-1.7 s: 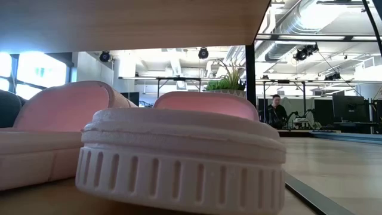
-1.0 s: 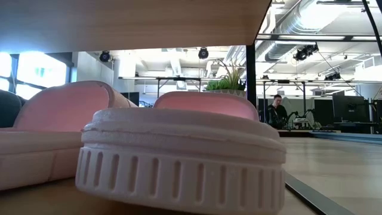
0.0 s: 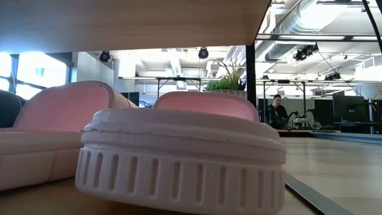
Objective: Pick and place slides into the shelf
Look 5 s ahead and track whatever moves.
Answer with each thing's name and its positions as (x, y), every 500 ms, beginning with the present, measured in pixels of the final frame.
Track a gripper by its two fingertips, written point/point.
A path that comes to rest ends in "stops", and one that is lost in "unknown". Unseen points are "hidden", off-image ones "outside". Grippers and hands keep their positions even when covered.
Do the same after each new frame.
black robot gripper: outside outside outside outside outside outside outside outside outside (313, 0)/(319, 38) (303, 10)/(317, 57)

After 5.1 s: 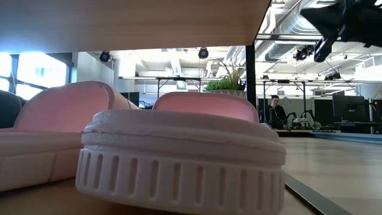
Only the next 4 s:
black robot gripper: (301, 12)/(317, 61) (294, 63)/(322, 87) (294, 67)/(324, 89) stops

